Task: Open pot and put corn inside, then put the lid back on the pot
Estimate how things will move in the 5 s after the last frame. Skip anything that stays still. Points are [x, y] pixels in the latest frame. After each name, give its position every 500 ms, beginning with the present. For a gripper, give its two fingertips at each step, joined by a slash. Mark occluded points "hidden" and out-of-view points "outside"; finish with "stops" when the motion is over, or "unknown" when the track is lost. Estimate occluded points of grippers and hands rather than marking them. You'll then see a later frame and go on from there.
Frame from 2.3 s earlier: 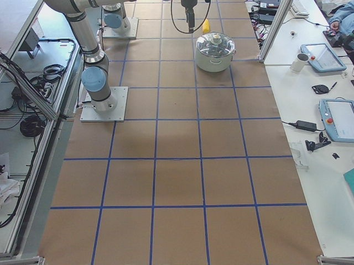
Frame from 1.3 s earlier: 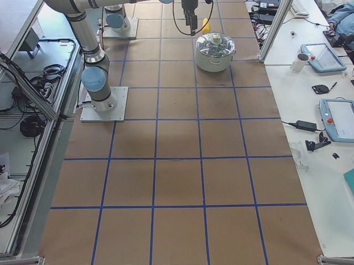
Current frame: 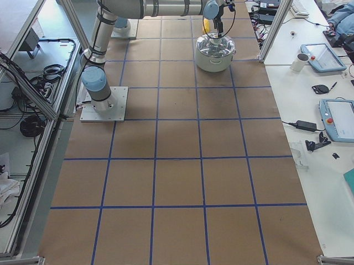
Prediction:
glass pot lid: [215, 44] [215, 45] [215, 44] [214, 39] [207, 38] [195, 38] [188, 38] stops
yellow corn cob: [206, 26] [206, 26] [206, 26] [206, 26] [207, 23] [209, 19] [212, 18] [215, 23] [219, 28] [219, 35] [218, 44]
robot's left gripper: [211, 9]/[200, 11] [213, 18]/[202, 18] [213, 23]/[202, 23] [213, 26]/[202, 25] [212, 28]/[201, 28] [209, 27]/[204, 27] [215, 14]/[209, 15] [221, 12]/[217, 13] [223, 24]/[219, 27] [222, 38]/[217, 40] [222, 42]/[215, 44]
robot's right gripper: [217, 31]/[220, 39] [215, 37]/[218, 44] [217, 42]/[218, 46] [217, 37]/[218, 42] [208, 29]/[209, 34] [193, 30]/[195, 35] [188, 30]/[190, 35] stops

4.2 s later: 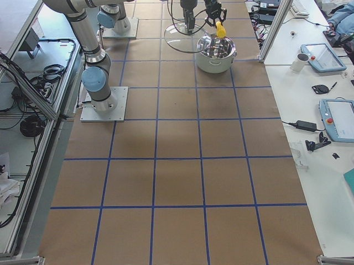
glass pot lid: [188, 38] [188, 38] [188, 38] [190, 37] [198, 37] [206, 37] [212, 38] [216, 41] stops
yellow corn cob: [220, 29] [219, 38] [218, 47] [216, 53] [215, 53] stops
robot's left gripper: [223, 30]/[219, 32] [221, 40]/[217, 42] [223, 41]/[214, 45] [224, 35]/[212, 40] [220, 20]/[208, 25] outside/[208, 3] outside outside outside stops
robot's right gripper: [188, 30]/[190, 35] [188, 30]/[190, 35] [188, 30]/[190, 35] [188, 30]/[191, 35] [201, 30]/[203, 36] [209, 30]/[210, 35] [213, 33]/[214, 38] [217, 35]/[219, 40] [218, 37]/[219, 42] stops

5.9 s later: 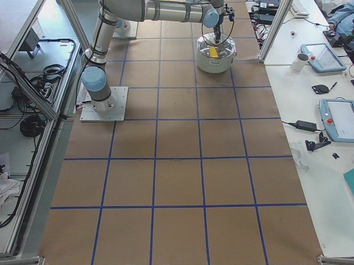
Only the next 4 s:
robot's right gripper: [217, 40]/[218, 45] [217, 41]/[218, 45] [217, 42]/[218, 46] [216, 42]/[217, 48] [216, 35]/[217, 44] [203, 28]/[203, 37] [184, 25]/[184, 35] [187, 27]/[187, 37] [189, 28]/[188, 39]

